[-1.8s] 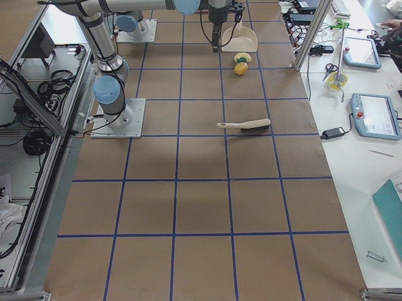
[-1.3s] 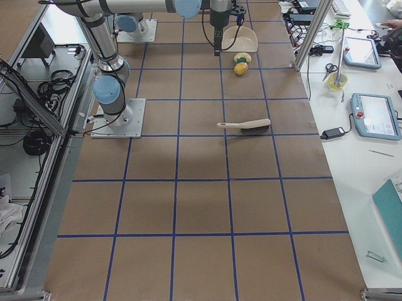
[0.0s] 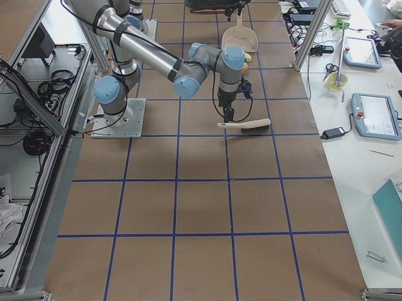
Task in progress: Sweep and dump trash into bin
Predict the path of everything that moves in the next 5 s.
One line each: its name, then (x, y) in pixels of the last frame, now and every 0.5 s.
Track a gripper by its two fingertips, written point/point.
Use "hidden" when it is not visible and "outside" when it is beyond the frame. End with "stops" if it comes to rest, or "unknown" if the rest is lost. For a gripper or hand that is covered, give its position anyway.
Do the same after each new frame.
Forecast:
cream hand brush with black bristles: (249, 125) (249, 125) (249, 125) (249, 125) (249, 125) (249, 125) (249, 117) (250, 105) (250, 93) (247, 84) (242, 76)
robot's right gripper: (221, 107)/(226, 122) (224, 117)/(230, 131) (224, 119)/(231, 133) (225, 122)/(230, 133) (226, 124)/(229, 133) (226, 125)/(229, 133) (227, 125)/(228, 129) (231, 117)/(233, 121) (232, 93)/(233, 97) (226, 77)/(226, 81) (222, 71)/(221, 74)

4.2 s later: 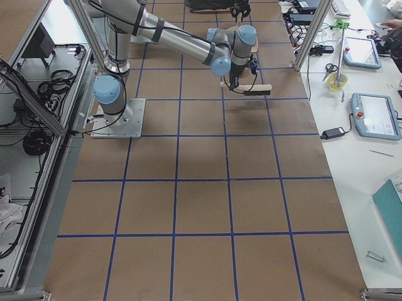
cream hand brush with black bristles: (251, 89) (245, 81) (241, 74) (240, 69) (238, 63) (237, 56) (237, 48) (236, 41) (236, 38) (236, 35) (240, 44)
orange-yellow potato-like lump: hidden (241, 68) (241, 66) (243, 63) (244, 60) (246, 55) (247, 50) (249, 45) (249, 44) (249, 44) hidden
green and yellow sponge: hidden (241, 61) (241, 60) (240, 58) (240, 55) hidden hidden hidden hidden (241, 43) hidden
pale curved bread piece: hidden (242, 56) (242, 55) (242, 54) (242, 52) (242, 49) (242, 43) (242, 38) hidden hidden hidden
robot's right gripper: (230, 87)/(231, 90) (224, 74)/(224, 78) (220, 69)/(220, 72) (217, 65)/(216, 68) (217, 58)/(216, 61) (220, 51)/(219, 53) (219, 42)/(218, 45) (217, 35)/(216, 38) (215, 31)/(214, 34) (214, 28)/(214, 31) (220, 32)/(219, 35)

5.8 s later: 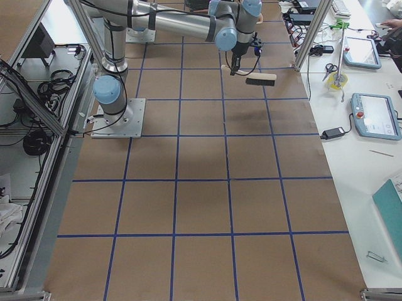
cream hand brush with black bristles: (254, 77) (252, 102) (249, 119) (248, 122) (248, 122) (248, 123) (247, 123) (245, 124) stops
beige dustpan: (246, 13) hidden hidden hidden hidden hidden hidden hidden hidden hidden (241, 27)
robot's left gripper: (238, 6)/(233, 7) outside outside outside outside outside outside outside outside outside (242, 12)/(238, 12)
robot's right gripper: (232, 73)/(232, 76) (230, 103)/(230, 107) (227, 116)/(227, 120) (226, 118)/(226, 122) (226, 119)/(226, 123) (226, 119)/(226, 123) (225, 119)/(225, 124) (225, 118)/(225, 124) (227, 116)/(227, 125) (229, 95)/(230, 110) (223, 75)/(224, 90)

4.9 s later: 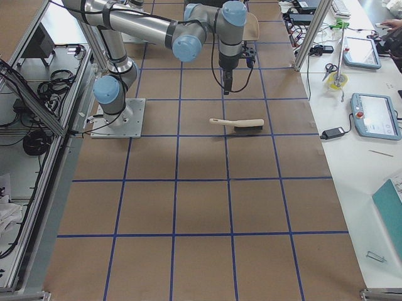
beige dustpan: (241, 26) (241, 30) (240, 33) (240, 36) stops
robot's left gripper: (244, 8)/(239, 8) (241, 17)/(237, 17) (240, 20)/(236, 20) (240, 21)/(236, 21) (241, 21)/(235, 21) (241, 15)/(234, 15) outside/(229, 1) outside outside outside outside
robot's right gripper: (225, 79)/(226, 94) (219, 67)/(220, 81) (216, 66)/(217, 80) (214, 58)/(216, 72) (211, 47)/(214, 60) (210, 47)/(213, 60) stops

